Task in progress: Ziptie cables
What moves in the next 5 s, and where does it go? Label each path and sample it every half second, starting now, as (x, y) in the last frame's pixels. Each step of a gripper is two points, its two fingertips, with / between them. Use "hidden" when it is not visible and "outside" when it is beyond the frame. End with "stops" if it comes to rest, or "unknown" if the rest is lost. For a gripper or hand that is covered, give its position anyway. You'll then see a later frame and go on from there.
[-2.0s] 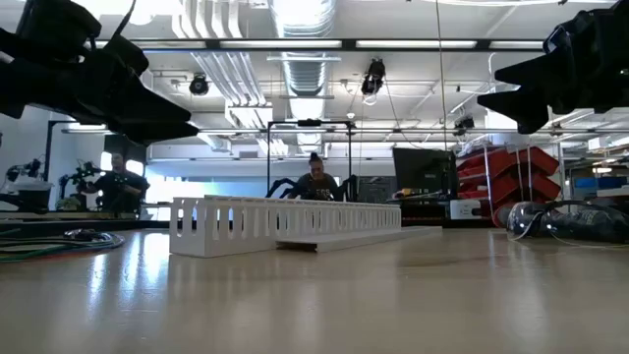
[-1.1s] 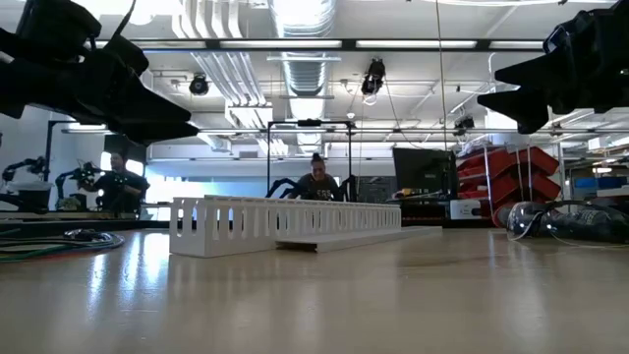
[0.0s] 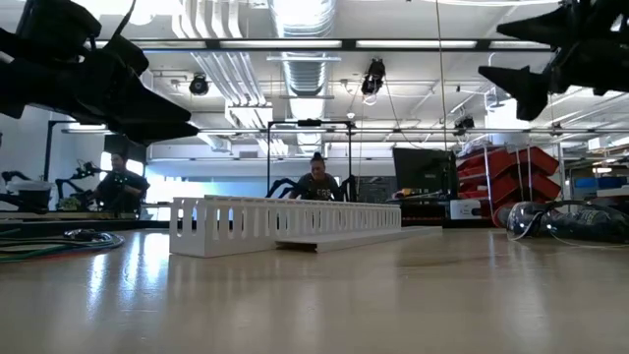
white slotted cable duct: (285, 224) (285, 224) (285, 224) (285, 224) (285, 224) (285, 224) (285, 224) (286, 224) (292, 221) (298, 218) (304, 216)
left gripper: (200, 131)/(191, 116) (200, 131)/(191, 116) (201, 125)/(192, 109) (202, 117)/(194, 100) (203, 110)/(196, 90) (204, 112)/(197, 90) (206, 127)/(200, 99) (214, 142)/(211, 112) (232, 164)/(237, 141) (249, 187)/(263, 170) (267, 200)/(284, 189)
right gripper: (479, 70)/(496, 29) (469, 96)/(473, 70) (450, 122)/(453, 99) (428, 148)/(433, 123) (406, 174)/(414, 148) (408, 186)/(409, 152) (413, 219)/(404, 166) (417, 181)/(404, 134) (426, 167)/(416, 121) (436, 153)/(427, 107) (443, 141)/(436, 96)

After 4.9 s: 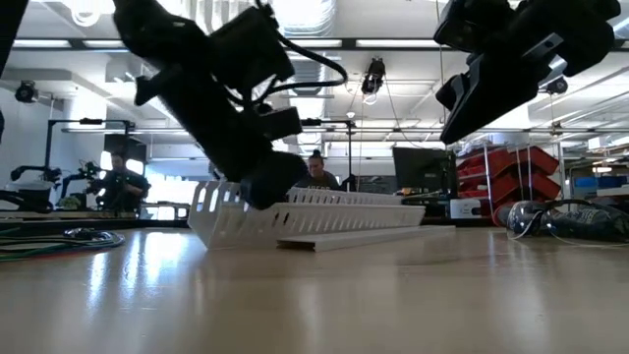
white slotted cable duct: (303, 215) (310, 216) (318, 217) stops
flat white duct cover: (365, 238) (372, 238) (379, 237) (381, 237) (378, 236) (371, 234) (364, 231) stops
left gripper: (263, 205)/(283, 193) (282, 183)/(289, 175) (300, 162)/(295, 158) (326, 134)/(328, 126) (351, 191)/(348, 185) (354, 238)/(346, 235) (293, 211)/(293, 206) (188, 205)/(194, 201) (99, 200)/(112, 195) (92, 217)/(115, 208) (89, 236)/(119, 230)
right gripper: (443, 142)/(436, 96) (442, 140)/(434, 94) (441, 138)/(432, 92) (441, 125)/(430, 78) (438, 73)/(430, 48) (433, 43)/(439, 3) (446, 79)/(446, 24) (440, 82)/(444, 26) (408, 46)/(427, 8) (416, 41)/(423, 6) (426, 69)/(429, 27)

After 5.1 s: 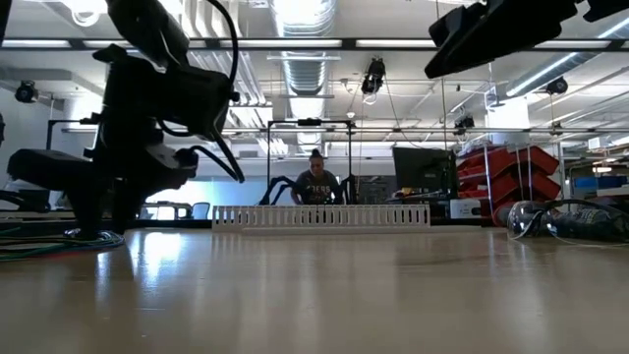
multicolored cable bundle: (57, 244) (82, 235) (166, 207) (224, 199) (255, 194) (255, 195) (255, 196) (255, 196) (254, 195) (252, 194) (230, 189)
left gripper: (87, 239)/(120, 234) (134, 221)/(143, 219) (235, 152)/(240, 148) (296, 126)/(301, 121) (312, 117)/(316, 111) (313, 122)/(318, 116) (312, 125)/(316, 120) (312, 125)/(316, 120) (310, 123)/(314, 117) (305, 118)/(310, 111) (255, 107)/(260, 100)
right gripper: (428, 76)/(430, 31) (468, 95)/(457, 45) (570, 112)/(515, 72) outside outside outside outside outside outside outside (493, 172)/(488, 169)

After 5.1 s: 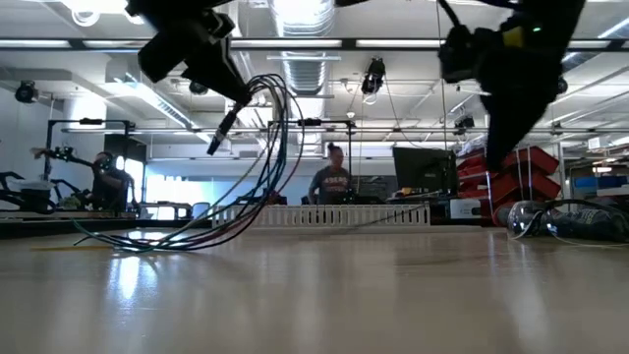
multicolored cable bundle: (226, 188) (214, 179) (259, 191) (283, 198) (292, 206) (286, 250) stops
black zip tie: (401, 213) (285, 227) (258, 237) (253, 241) (246, 242) (231, 248) (185, 256) (169, 262) (152, 267) stops
left gripper: (245, 104)/(251, 98) (261, 81)/(262, 72) (329, 101)/(331, 90) (346, 94)/(349, 79) (345, 71)/(349, 51) (286, 68)/(295, 48) (237, 142)/(246, 128) (238, 158)/(244, 148) (240, 174)/(242, 168) (239, 203)/(247, 196) (265, 239)/(271, 231)
right gripper: (493, 172)/(488, 169) (391, 198)/(385, 195) (379, 199)/(374, 195) (374, 195)/(368, 191) (366, 188)/(360, 184) (350, 175)/(344, 171) (300, 169)/(294, 163) (264, 161)/(258, 155) (228, 153)/(223, 147) (249, 133)/(244, 126) (282, 50)/(277, 44)

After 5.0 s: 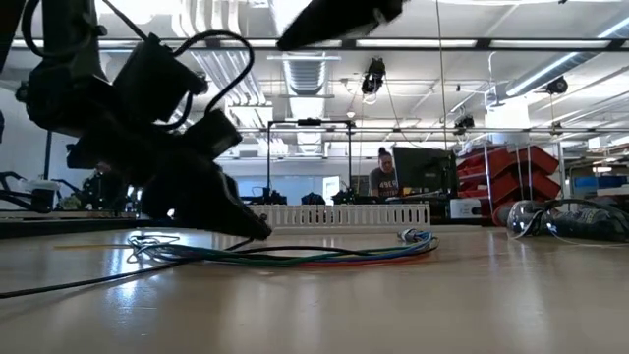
black zip tie: (152, 268) (152, 270) (150, 271) (147, 272) (145, 272) (145, 272) (145, 271) (147, 269) (149, 270) (169, 267) (188, 264)
left gripper: (265, 239)/(271, 231) (264, 242)/(269, 233) (264, 227)/(269, 220) (258, 220)/(263, 212) (254, 214)/(257, 206) (257, 214)/(261, 206) (253, 222)/(258, 213) (252, 222)/(257, 213) (253, 219)/(258, 210) (242, 225)/(247, 217) (227, 236)/(232, 229)
right gripper: (282, 50)/(277, 44) (287, 47)/(282, 40) (285, 79)/(280, 72) (268, 159)/(263, 152) (245, 214)/(241, 206) (244, 193)/(239, 185) (250, 208)/(245, 201) (250, 209)/(245, 202) (254, 175)/(248, 168) (257, 173)/(248, 161) (228, 216)/(223, 194)

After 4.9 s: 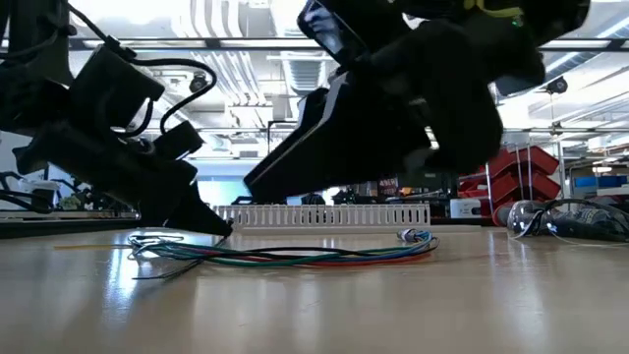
black zip tie: (195, 263) (162, 270) (147, 275) (147, 275) (146, 271) (149, 263) (184, 240) (196, 213) (198, 195) (200, 185) (199, 180)
left gripper: (227, 236)/(232, 229) (226, 236)/(231, 229) (226, 236)/(231, 229) (226, 236)/(231, 229) (226, 236)/(231, 229) (226, 236)/(231, 229) (236, 205)/(239, 197) (211, 155)/(212, 144) (192, 121)/(193, 109) (191, 109)/(192, 97) (190, 106)/(191, 94)
right gripper: (257, 200)/(245, 181) (112, 283)/(138, 246) (99, 293)/(120, 232) (86, 296)/(91, 236) (82, 293)/(81, 248) (106, 282)/(100, 263) (119, 204)/(112, 192) (147, 159)/(143, 147) (168, 147)/(164, 135) (172, 142)/(167, 128) (171, 138)/(166, 125)

